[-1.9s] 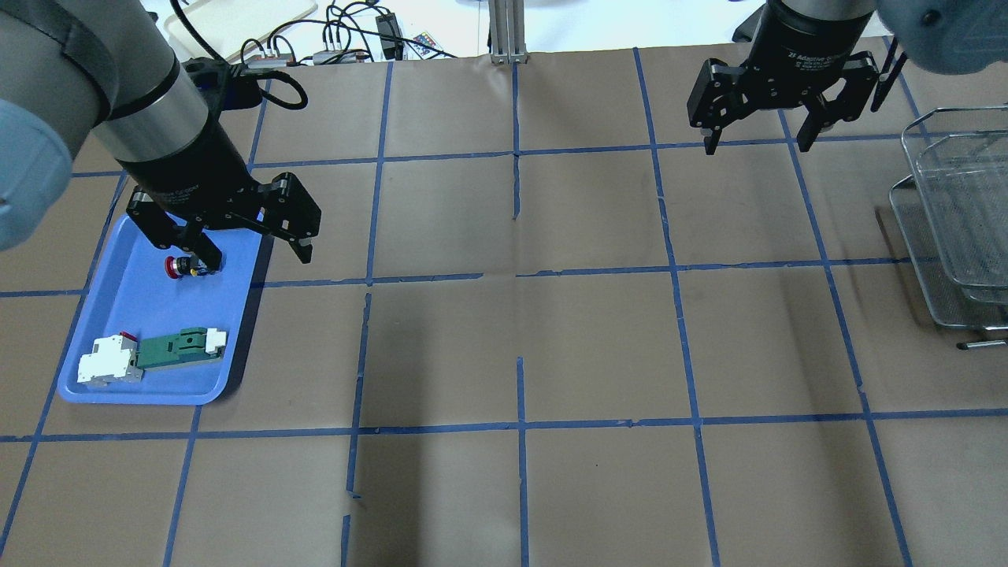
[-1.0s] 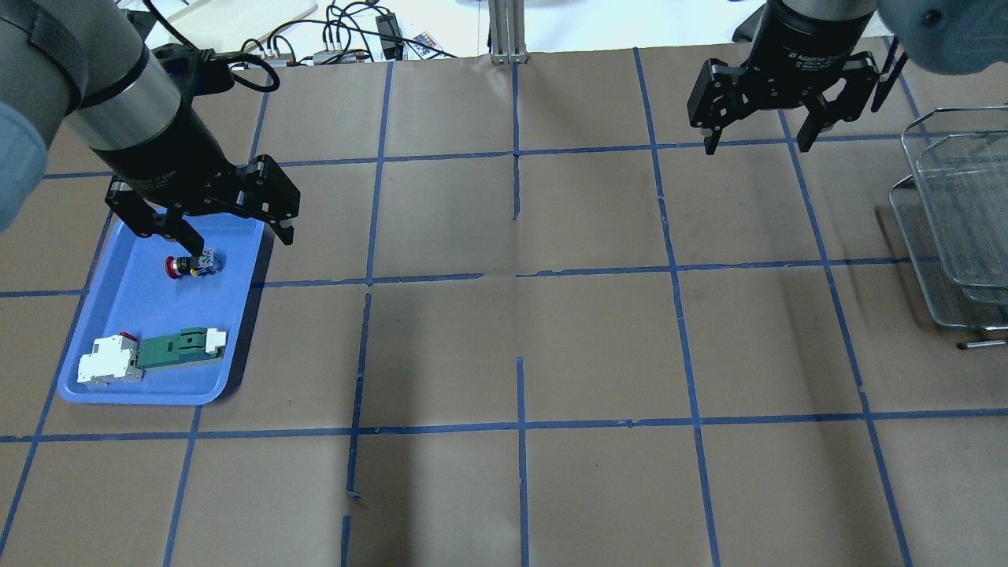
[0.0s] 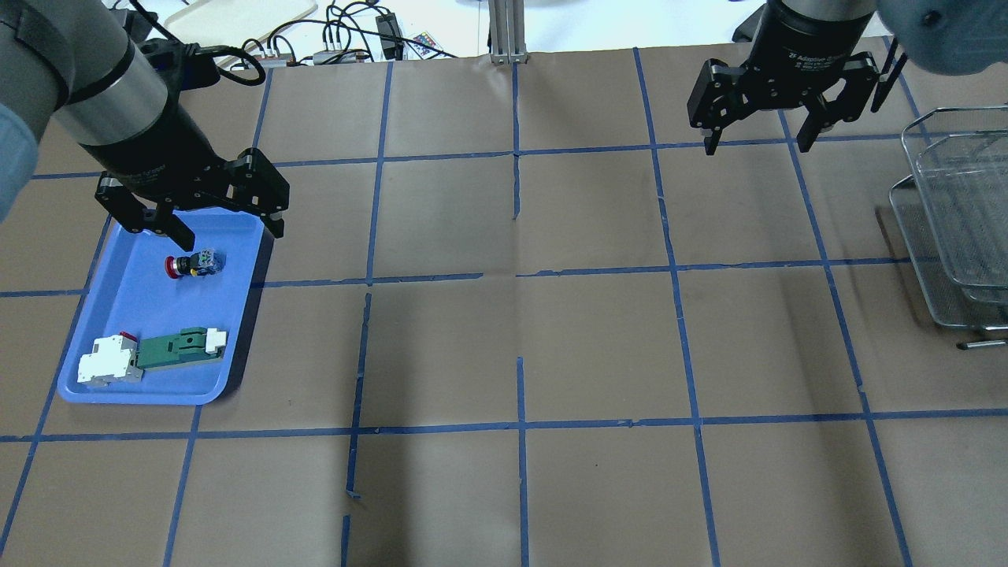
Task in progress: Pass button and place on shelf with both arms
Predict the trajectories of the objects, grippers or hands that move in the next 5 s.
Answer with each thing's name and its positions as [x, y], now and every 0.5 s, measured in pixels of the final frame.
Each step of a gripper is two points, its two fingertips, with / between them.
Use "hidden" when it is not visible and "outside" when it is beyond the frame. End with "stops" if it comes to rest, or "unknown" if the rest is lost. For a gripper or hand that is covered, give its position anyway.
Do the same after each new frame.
robot's left gripper: [198, 245]/[279, 232] [200, 246]/[282, 234] [190, 243]/[271, 230] [91, 227]/[171, 199] [5, 241]/[74, 199] [10, 271]/[59, 221] [70, 271]/[98, 218] [123, 263]/[135, 210] [144, 264]/[149, 214] [148, 273]/[149, 226] [158, 278]/[159, 233]

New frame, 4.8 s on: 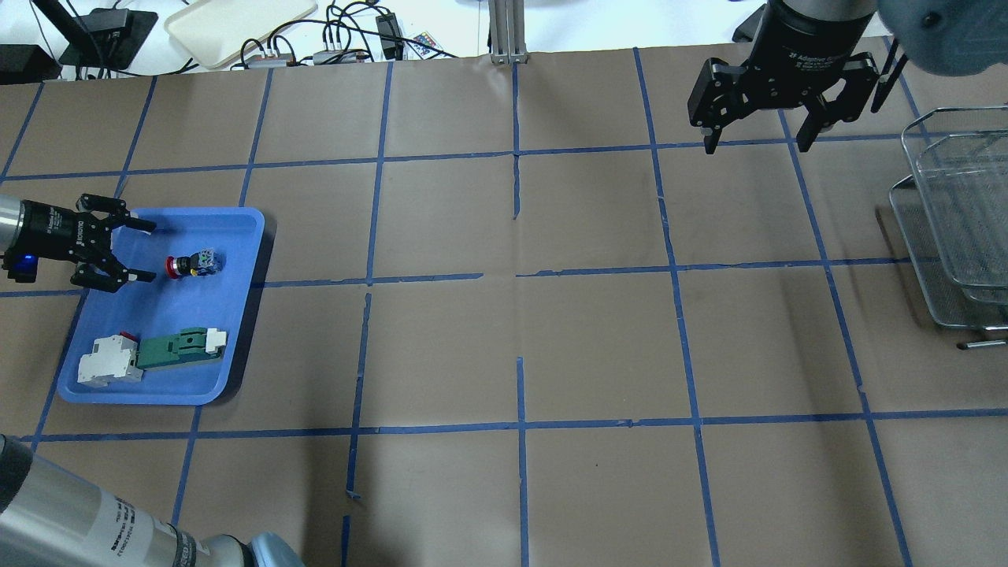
red push button: [192, 265] [192, 265] [192, 265] [192, 265] [192, 264] [192, 264] [192, 263] [190, 257] [218, 229] [290, 205] [382, 199]
robot's left gripper: [154, 276]/[154, 230] [165, 282]/[166, 238] [167, 285]/[169, 240] [169, 287]/[172, 241] [171, 287]/[174, 241] [173, 287]/[176, 243] [181, 277]/[182, 256] [179, 272]/[180, 251] [192, 245]/[195, 222] [276, 209]/[281, 183] [370, 209]/[375, 182]
robot's right gripper: [713, 148]/[799, 146] [712, 148]/[797, 146] [711, 148]/[796, 147] [711, 148]/[796, 147] [711, 148]/[796, 147] [711, 148]/[796, 147] [711, 148]/[796, 147] [712, 147]/[797, 146] [721, 141]/[807, 141] [720, 139]/[807, 133] [698, 144]/[776, 124]

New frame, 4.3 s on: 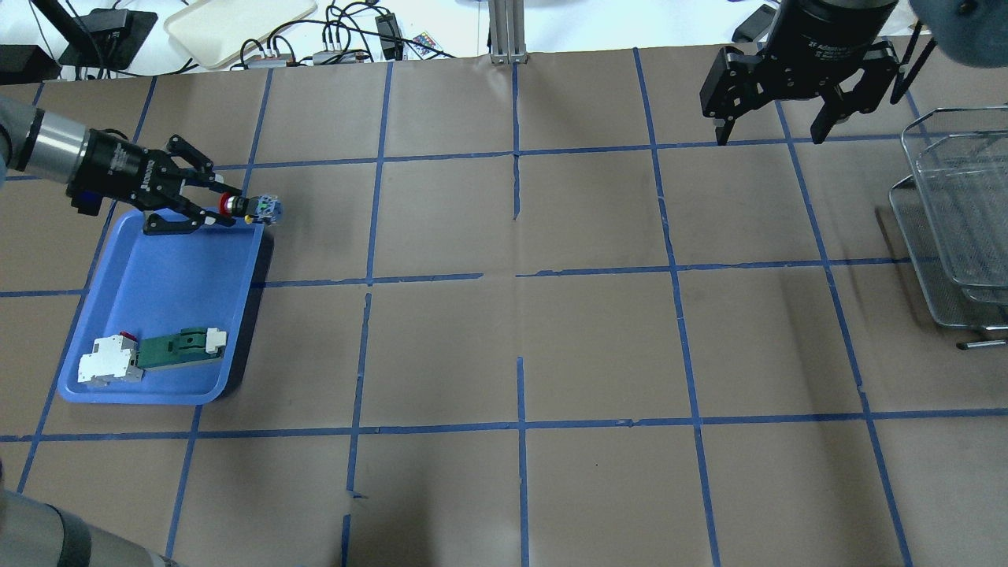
red push button: [250, 208] [342, 202] [434, 195] [506, 189] [567, 197] [602, 206] [618, 212] stops
robot's left gripper: [233, 223]/[238, 198] [330, 207]/[335, 180] [416, 212]/[420, 184] [493, 207]/[494, 178] [547, 219]/[545, 190] [585, 229]/[581, 199] [599, 236]/[595, 206] stops
robot's right gripper: [725, 139]/[812, 137] [718, 143]/[801, 128] [682, 148]/[750, 118] [682, 215]/[714, 156] [674, 242]/[673, 173] [667, 230]/[655, 164] [666, 248]/[657, 180] [659, 259]/[651, 190] [653, 254]/[648, 186] [649, 235]/[646, 202] [650, 233]/[646, 202]

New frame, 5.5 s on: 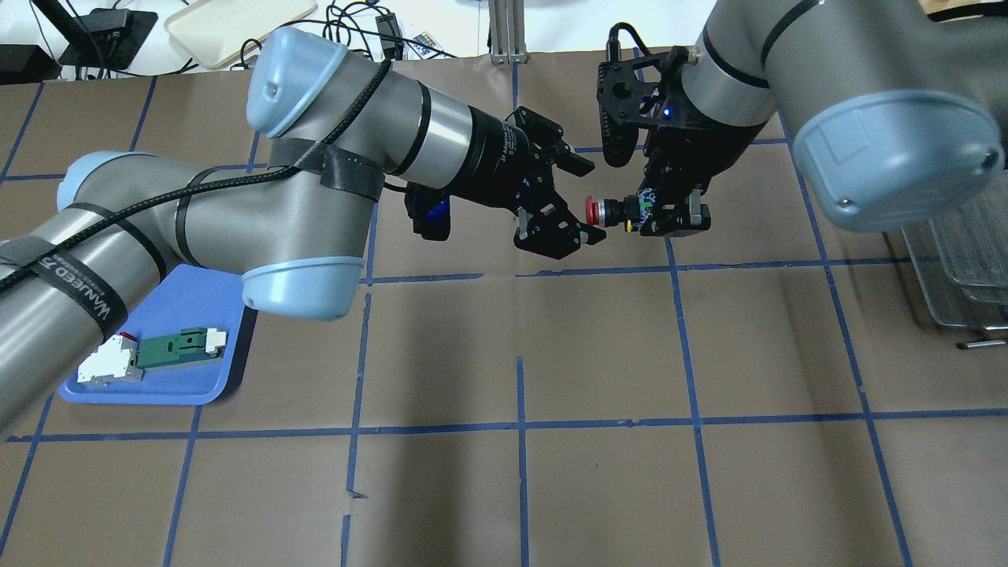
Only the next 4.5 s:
red push button: [625, 211] [689, 190] [838, 178] [989, 190] [997, 199] stops
robot's left gripper: [598, 237]/[586, 166] [487, 203]/[487, 132] [330, 212]/[361, 151] [219, 217]/[286, 174] [187, 227]/[267, 197] [181, 249]/[261, 242] [191, 258]/[273, 256] stops
robot's right gripper: [650, 232]/[646, 202] [705, 212]/[702, 183] [874, 190]/[871, 162] outside outside outside [940, 197]/[948, 134] [721, 196]/[765, 143] [699, 155]/[774, 127] [725, 154]/[808, 149]

